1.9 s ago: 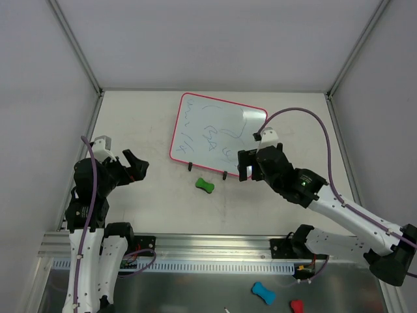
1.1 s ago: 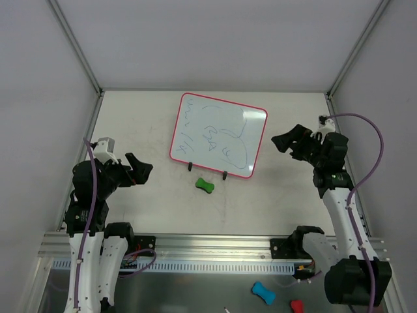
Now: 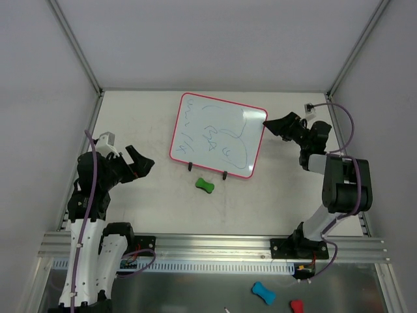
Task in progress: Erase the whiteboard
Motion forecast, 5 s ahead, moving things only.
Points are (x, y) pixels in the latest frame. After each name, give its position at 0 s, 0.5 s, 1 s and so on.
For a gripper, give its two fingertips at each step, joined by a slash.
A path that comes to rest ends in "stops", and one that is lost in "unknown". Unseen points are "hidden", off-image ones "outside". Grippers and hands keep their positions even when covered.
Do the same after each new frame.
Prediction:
green bone-shaped eraser: (205, 186) (205, 186) (205, 186) (205, 186) (205, 186) (205, 186) (205, 186) (205, 186) (204, 186) (180, 191) (170, 192)
robot's left gripper: (135, 166)/(154, 161) (148, 166)/(167, 161) (155, 169)/(175, 164) (165, 177)/(186, 172) (180, 173)/(201, 179) (191, 178)/(209, 186) (197, 177)/(216, 185) (198, 181)/(215, 188) (200, 182)/(214, 187) (176, 191)/(192, 192) (157, 192)/(177, 185)
robot's right gripper: (264, 122)/(271, 125) (260, 120)/(263, 122) (255, 123)/(258, 124) stops

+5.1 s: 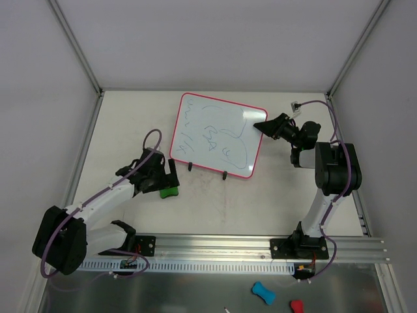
green bone-shaped eraser: (169, 192) (169, 192) (169, 192) (169, 192) (170, 192) (172, 188) (174, 175) (171, 157) stops
robot's left gripper: (159, 188)/(179, 184) (172, 179)/(188, 192) (169, 182)/(181, 198) (168, 185)/(176, 198) (169, 190)/(175, 199) (173, 189)/(175, 192) (174, 174)/(178, 175) (167, 159)/(172, 160) stops

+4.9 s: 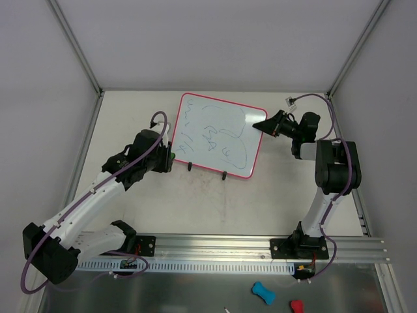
green bone-shaped eraser: (171, 158) (171, 155) (172, 151) (174, 147) (175, 144) (181, 143) (193, 146) (196, 145) (183, 139) (180, 134) (188, 134)
robot's left gripper: (167, 161)/(171, 162) (166, 160)/(171, 161) (175, 151)/(180, 151) (173, 147)/(177, 147) (174, 146)/(178, 146) (176, 145)/(180, 145) (194, 148)/(198, 149) (195, 147)/(199, 148) (180, 140)/(184, 140) (175, 136)/(179, 136) (183, 134)/(187, 134)

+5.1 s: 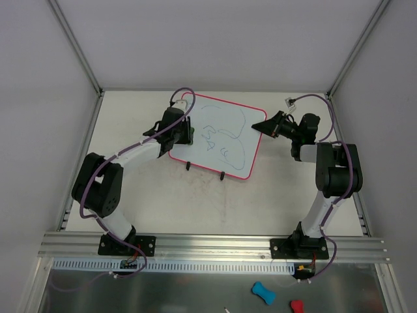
green bone-shaped eraser: (191, 134) (206, 142) (201, 139) (201, 140) hidden hidden hidden hidden hidden hidden hidden
robot's left gripper: (189, 136)/(192, 136) (202, 143)/(206, 144) (190, 139)/(194, 140) (202, 144)/(206, 144) (218, 149)/(222, 150) (230, 158)/(234, 160) (239, 163)/(242, 166) (244, 164)/(248, 166) (224, 158)/(228, 159) (206, 149)/(210, 150) (209, 150)/(213, 151)

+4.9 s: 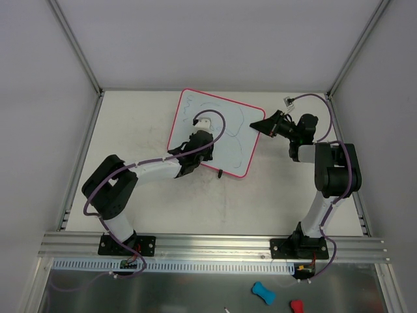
robot's left gripper: (206, 149)/(210, 150) (226, 160)/(231, 161) (240, 163)/(244, 165) (247, 156)/(251, 157) (231, 136)/(236, 137) (206, 130)/(210, 129) (193, 129)/(197, 128) (205, 126)/(209, 126) (229, 132)/(233, 133) (235, 134)/(239, 135) (238, 131)/(242, 132)

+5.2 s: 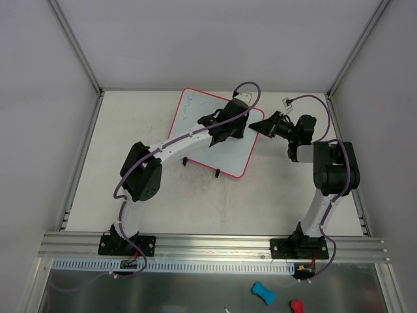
green bone-shaped eraser: hidden (231, 119) (218, 112) (217, 112) hidden hidden hidden hidden (212, 114) hidden hidden
robot's left gripper: (237, 128)/(241, 130) (232, 115)/(236, 115) (218, 107)/(222, 107) (217, 108)/(221, 108) (225, 111)/(229, 112) (240, 115)/(244, 117) (238, 117)/(242, 119) (210, 111)/(214, 111) (217, 107)/(221, 108) (240, 113)/(244, 115) (226, 108)/(230, 109)

